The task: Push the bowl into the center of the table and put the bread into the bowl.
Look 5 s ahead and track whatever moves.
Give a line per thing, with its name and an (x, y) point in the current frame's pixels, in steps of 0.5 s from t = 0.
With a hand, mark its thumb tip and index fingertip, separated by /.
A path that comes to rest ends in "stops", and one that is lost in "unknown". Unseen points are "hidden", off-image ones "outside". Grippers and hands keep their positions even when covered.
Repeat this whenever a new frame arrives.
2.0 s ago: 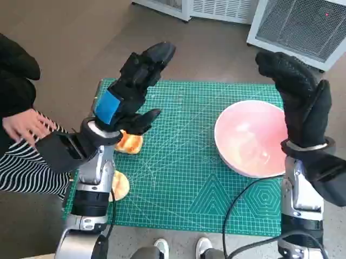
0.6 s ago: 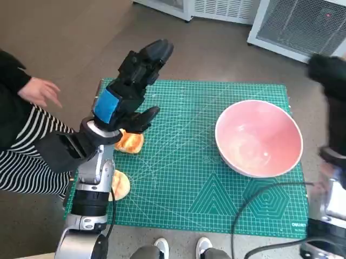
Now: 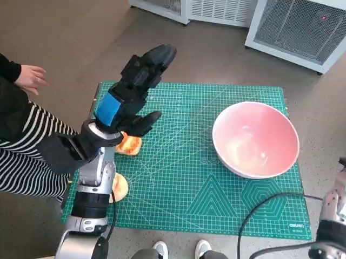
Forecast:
pink bowl: (257, 139) (257, 139) (256, 138) (249, 134) (230, 133) (210, 135) (202, 135) (197, 135) stops
left robot hand: (160, 114)/(175, 50) (158, 109)/(171, 46) (157, 110)/(169, 47) (156, 114)/(168, 49) (152, 116)/(162, 49) (151, 116)/(160, 51) (150, 117)/(159, 52) (150, 117)/(158, 52) (150, 116)/(157, 52) (157, 116)/(164, 54) (162, 115)/(173, 50)
right robot hand: outside (345, 109)/(339, 99) (341, 110)/(316, 103) (318, 107)/(291, 101) (294, 100)/(267, 97) (272, 93)/(245, 90) (264, 90)/(238, 88) (261, 89)/(234, 86) (289, 70)/(247, 60) (296, 79)/(241, 59) (298, 85)/(238, 61)
human hand: (39, 72)/(49, 85) (42, 69)/(53, 78) (43, 73)/(55, 80) (43, 75)/(57, 82) (43, 77)/(56, 85) (42, 78)/(55, 86) (42, 80)/(55, 89) (42, 81)/(55, 90) (40, 81)/(51, 89) stops

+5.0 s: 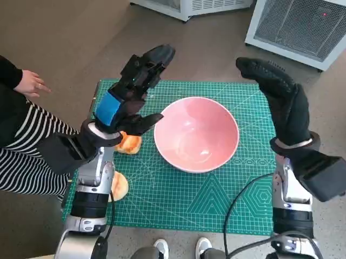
oblong bread loaf: (122, 140) (122, 140) (122, 140) (122, 140) (122, 140) (122, 140) (122, 135) (123, 129) (135, 119) (165, 108) (198, 120)
left robot hand: (162, 115)/(173, 50) (151, 115)/(166, 48) (112, 119)/(134, 60) (114, 132)/(137, 83) (116, 145)/(141, 107) (118, 156)/(139, 126) (119, 149)/(139, 123) (119, 141)/(140, 117) (130, 130)/(153, 107) (156, 121)/(184, 98) (186, 131)/(217, 113)
right robot hand: (298, 85)/(238, 61) (296, 84)/(237, 62) (296, 85)/(238, 63) (299, 85)/(240, 63) (301, 86)/(242, 63) (303, 87)/(244, 64) (305, 87)/(244, 64) (305, 88)/(245, 64) (305, 89)/(244, 65) (304, 91)/(244, 68) (307, 96)/(247, 73)

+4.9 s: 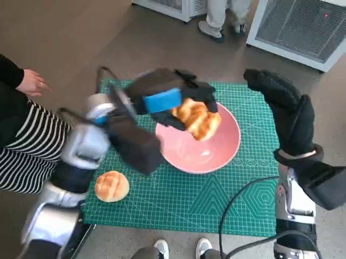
oblong bread loaf: (196, 117) (206, 132) (201, 134) (201, 134) (197, 140) stops
round bread bun: (112, 186) (112, 186) (112, 186) (112, 186) (112, 186) (112, 186) (112, 186) (112, 186) (113, 184) (112, 183) (114, 171)
left robot hand: (184, 128)/(216, 110) (195, 139)/(224, 126) (185, 141)/(225, 123) (177, 140)/(220, 104) (125, 157)/(164, 118) (92, 183)/(131, 141) (84, 202)/(124, 161) (94, 207)/(130, 170) (104, 204)/(134, 175) (108, 197)/(132, 180) (110, 185)/(133, 172)
right robot hand: (306, 96)/(247, 73) (311, 97)/(251, 72) (312, 98)/(252, 73) (309, 98)/(250, 72) (309, 96)/(249, 72) (310, 94)/(250, 71) (312, 91)/(250, 68) (315, 89)/(251, 66) (318, 90)/(252, 66) (321, 91)/(254, 67) (322, 90)/(254, 66)

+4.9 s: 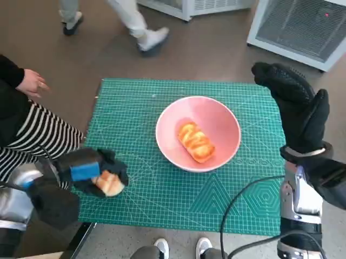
round bread bun: (108, 181) (139, 131) (177, 101) (211, 105) (214, 116) (212, 128) (210, 129) stops
left robot hand: (104, 195)/(126, 183) (135, 146)/(161, 128) (173, 118)/(201, 99) (207, 123)/(233, 108) (210, 130)/(237, 116) (206, 133)/(241, 105) (195, 110)/(218, 60) (175, 98)/(191, 36) (162, 101)/(178, 39) (160, 104)/(177, 42) (161, 105)/(177, 42)
right robot hand: (323, 90)/(255, 66) (320, 88)/(253, 65) (320, 87)/(253, 65) (321, 90)/(255, 66) (323, 92)/(258, 67) (327, 93)/(261, 67) (338, 89)/(270, 60) (341, 81)/(271, 52) (336, 73)/(265, 45) (333, 67)/(261, 40) (332, 65)/(261, 40)

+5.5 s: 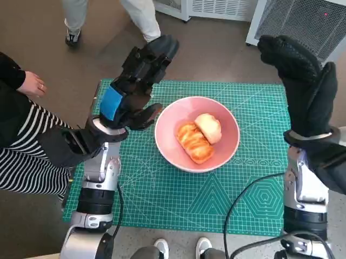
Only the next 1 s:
right robot hand: (330, 63)/(261, 39) (324, 63)/(258, 39) (316, 66)/(252, 42)
human hand: (38, 81)/(46, 89) (43, 81)/(51, 91) (43, 94)/(48, 103)

